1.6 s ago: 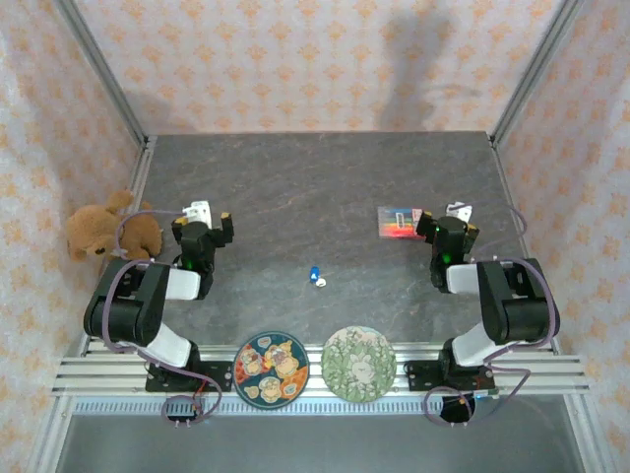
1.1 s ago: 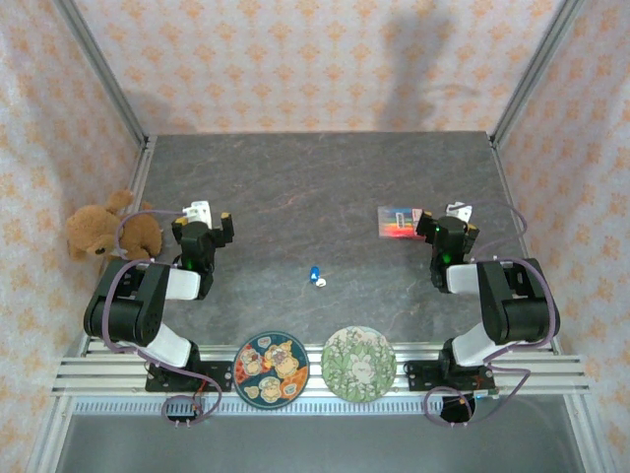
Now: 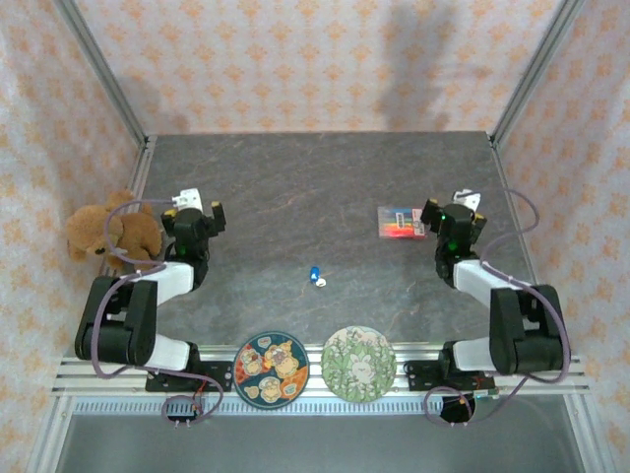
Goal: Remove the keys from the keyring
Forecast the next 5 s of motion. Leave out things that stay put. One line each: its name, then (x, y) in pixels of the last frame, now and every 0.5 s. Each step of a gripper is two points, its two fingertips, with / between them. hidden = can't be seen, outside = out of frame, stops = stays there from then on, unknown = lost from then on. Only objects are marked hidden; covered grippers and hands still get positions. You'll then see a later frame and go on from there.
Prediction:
keyring with blue tag and silver key: (317, 277) (317, 277) (317, 277) hidden hidden hidden hidden hidden hidden (309, 233) (307, 228)
robot's left gripper: (176, 211)/(211, 205) (180, 200)/(207, 183) (236, 235)/(253, 227) (237, 271)/(254, 260) (236, 273)/(253, 262) (236, 275)/(253, 264) (237, 276)/(254, 264) (238, 274)/(254, 262) (246, 242)/(262, 233) (281, 230)/(292, 224) (303, 231)/(308, 229)
robot's right gripper: (437, 203)/(471, 215) (440, 182)/(459, 198) (370, 230)/(387, 234) (320, 266)/(335, 263) (310, 277)/(322, 273) (313, 282)/(323, 278) (319, 281)/(321, 281) (323, 274)/(323, 274) (327, 246)/(327, 246) (319, 243)/(319, 243) (315, 243)/(315, 243)

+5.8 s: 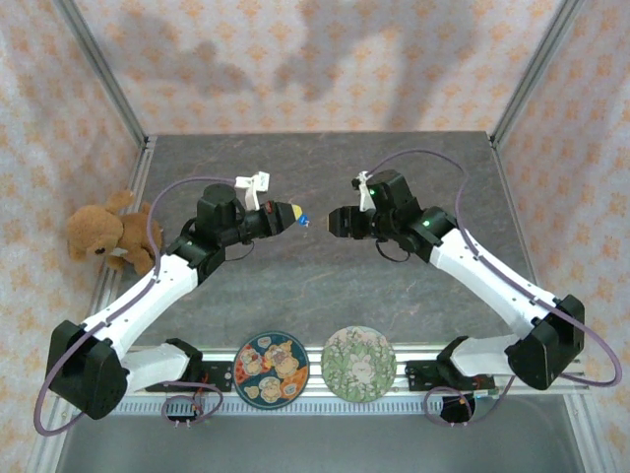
keyring with blue tag and silver key: (303, 221) (302, 208) (306, 205) (310, 201) (314, 194) (314, 190) (312, 187) (309, 186) (303, 183) (299, 184) (296, 182)
robot's left gripper: (300, 211)/(300, 211) (299, 196)/(299, 196) (300, 197)/(300, 197) (306, 191)/(306, 190) (309, 183)/(309, 183) (309, 180)/(309, 180) (307, 172)/(307, 172) (302, 173)/(302, 173) (293, 169)/(293, 169) stops
robot's right gripper: (331, 221)/(349, 220) (337, 217)/(358, 216) (316, 210)/(331, 208) (307, 210)/(319, 206) (303, 211)/(312, 205) (302, 208)/(309, 203) (297, 209)/(303, 203) (298, 201)/(300, 198) stops

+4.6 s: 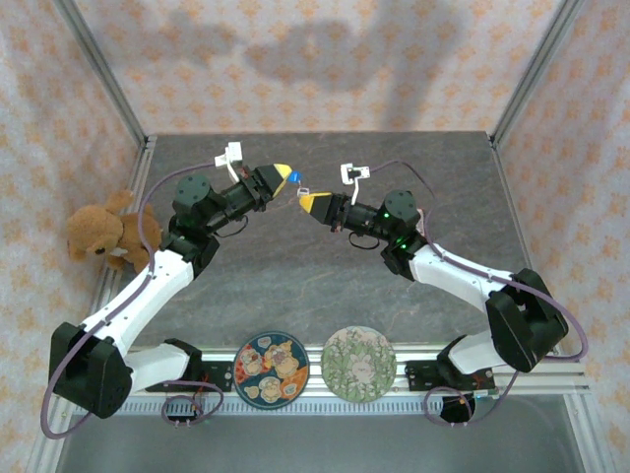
keyring with blue tag and silver key: (298, 184) (296, 181) (294, 180) (292, 179) (290, 178) (286, 178) (285, 180) (283, 180) (281, 174) (276, 174) (271, 176)
robot's left gripper: (289, 169)/(289, 169) (289, 170)/(289, 170) (288, 168)/(288, 168) (287, 167)/(287, 167) (281, 165)/(281, 165) (277, 166)/(277, 166) (275, 165)/(275, 165) (277, 165)/(277, 165) (274, 162)/(274, 162) (261, 161)/(261, 161) (256, 161)/(256, 161)
robot's right gripper: (301, 200)/(302, 200) (301, 199)/(304, 196) (299, 190)/(303, 186) (288, 192)/(288, 188) (288, 192)/(288, 190) (289, 191)/(289, 190) (290, 191)/(289, 190) (280, 188)/(277, 185) (276, 185)/(274, 183) (274, 186)/(273, 185) (275, 190)/(275, 189)

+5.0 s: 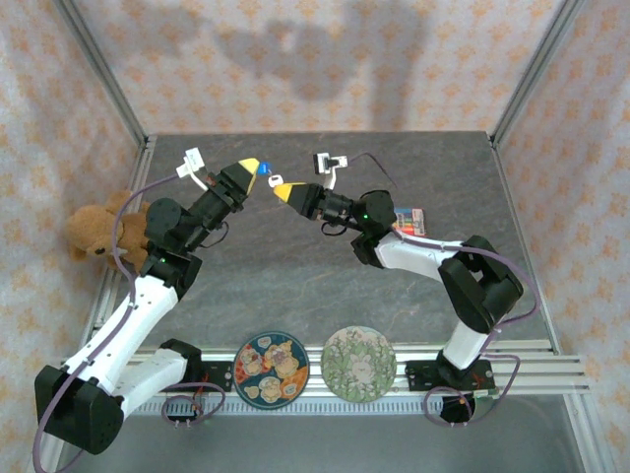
keyring with blue tag and silver key: (271, 176) (272, 178) (286, 197) (301, 215) (311, 222) (321, 225) (330, 229) (325, 231) (324, 228) (324, 226) (324, 223)
robot's left gripper: (256, 161)/(256, 161) (256, 163)/(256, 163) (258, 176)/(258, 176) (258, 193)/(260, 190) (273, 218)/(282, 217) (289, 228)/(301, 238) (295, 230)/(308, 245) (305, 235)/(317, 254) (310, 217)/(325, 238) (318, 208)/(333, 227) (323, 209)/(334, 224)
robot's right gripper: (275, 190)/(275, 189) (275, 190)/(275, 190) (283, 201)/(283, 201) (309, 213)/(309, 213) (332, 222)/(332, 222) (332, 224)/(332, 224) (335, 230)/(335, 230) (334, 229)/(334, 229) (331, 229)/(331, 229) stops

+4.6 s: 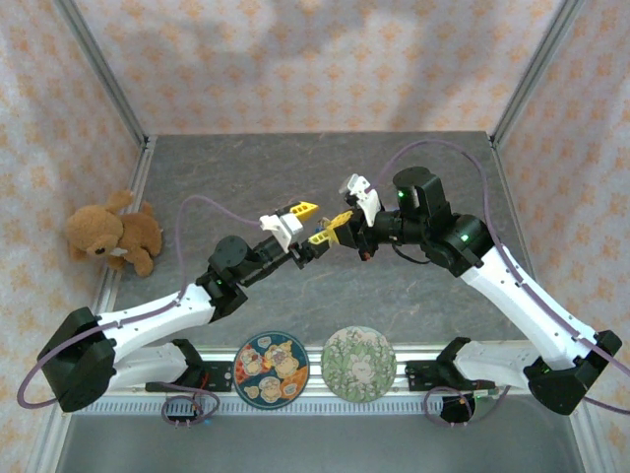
keyring with blue tag and silver key: (324, 226) (324, 223) (323, 220) (323, 217) (326, 215) (330, 214) (335, 217) (338, 220) (339, 225) (337, 230) (335, 233)
robot's left gripper: (319, 208)/(333, 226) (323, 209)/(333, 223) (324, 208)/(334, 222) (326, 208)/(332, 217) (327, 209)/(330, 213) (328, 212)/(329, 212) (333, 215)/(333, 216) (336, 216)/(336, 217) (335, 223)/(336, 224) (334, 225)/(334, 226) (332, 228)/(332, 228)
robot's right gripper: (329, 228)/(329, 228) (329, 226)/(329, 226) (331, 223)/(331, 223) (333, 221)/(333, 221) (333, 220)/(333, 220) (338, 218)/(338, 217) (345, 221)/(345, 221) (347, 224)/(347, 224) (346, 233)/(346, 233) (346, 237)/(346, 237) (343, 242)/(343, 242)

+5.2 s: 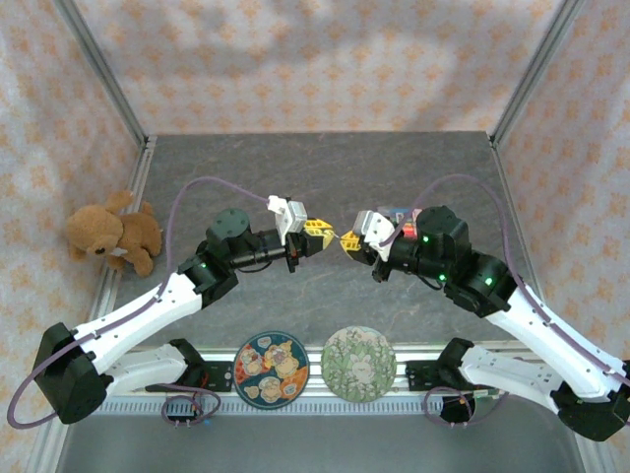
keyring with blue tag and silver key: (334, 235) (332, 237) (330, 240) (326, 243) (322, 243) (316, 241) (310, 236) (302, 231) (295, 225) stops
robot's left gripper: (331, 228)/(332, 228) (331, 230)/(331, 230) (330, 233)/(330, 233) (327, 236)/(327, 237) (323, 241)/(323, 241) (321, 240)/(321, 241) (313, 230)/(313, 230) (306, 225)/(306, 226) (294, 213)/(304, 226) (288, 218)/(299, 236) (273, 209)/(290, 225)
robot's right gripper: (342, 243)/(342, 242) (340, 246)/(340, 246) (337, 249)/(337, 249) (333, 252)/(333, 252) (328, 254)/(328, 254) (322, 252)/(322, 252) (310, 240)/(310, 240) (301, 232)/(301, 231) (301, 224)/(301, 224) (302, 221)/(302, 221) (307, 218)/(307, 218)

